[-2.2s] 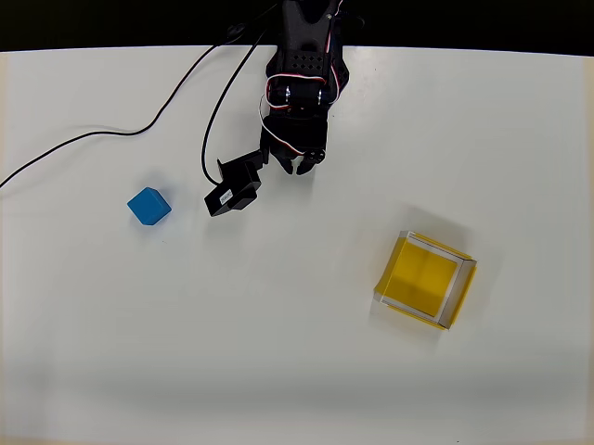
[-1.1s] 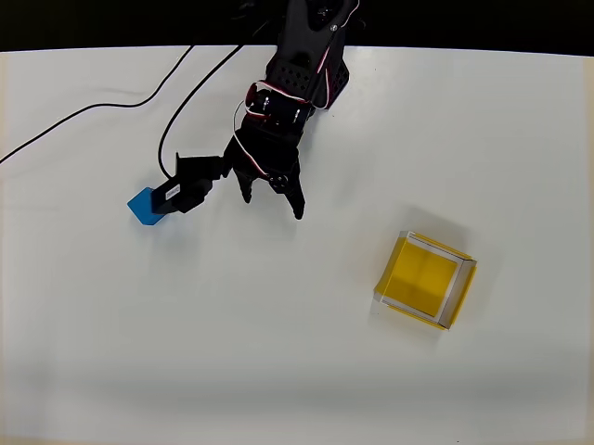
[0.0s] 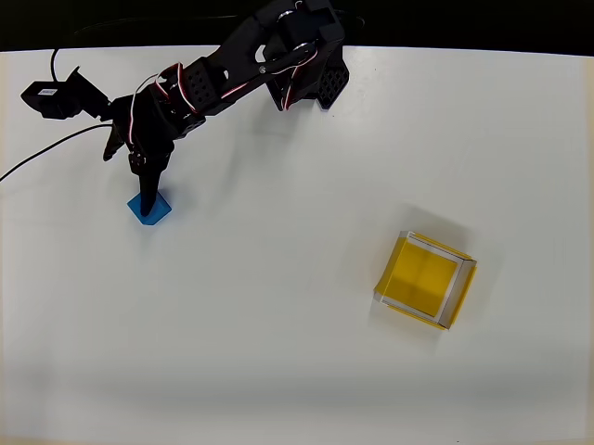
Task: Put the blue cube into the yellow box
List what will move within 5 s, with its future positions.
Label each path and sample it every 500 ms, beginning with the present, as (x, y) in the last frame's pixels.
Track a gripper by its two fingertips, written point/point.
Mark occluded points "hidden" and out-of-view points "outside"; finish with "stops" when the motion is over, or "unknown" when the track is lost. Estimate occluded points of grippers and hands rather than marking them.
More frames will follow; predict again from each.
blue cube: (149, 206) (149, 206) (149, 206) (149, 206) (149, 205) (147, 205) (145, 208) (161, 239) (253, 285) (386, 285) (438, 271)
gripper: (108, 161)/(133, 215) (117, 184)/(145, 237) (129, 199)/(159, 250) (139, 198)/(166, 240) (138, 199)/(159, 230) (138, 198)/(152, 219) (140, 199)/(155, 218) (136, 227)/(154, 244) (232, 304)/(261, 311) (392, 299)/(419, 288) (424, 283)/(447, 270)

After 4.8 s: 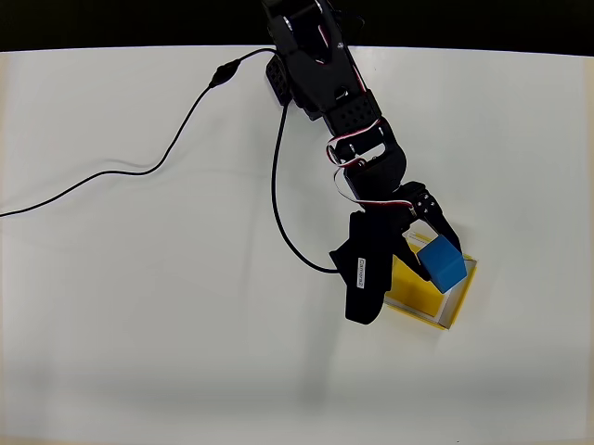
blue cube: (442, 264) (432, 282) (430, 287) (437, 284) (434, 273) stops
gripper: (431, 282)/(456, 267) (422, 296)/(446, 283) (419, 301)/(443, 290) (409, 296)/(435, 286) (415, 301)/(454, 282) (368, 326)/(391, 320) (297, 273)/(314, 274) (288, 243)/(303, 244) (289, 193)/(300, 195) (292, 173)/(296, 174) (290, 173)/(294, 173)

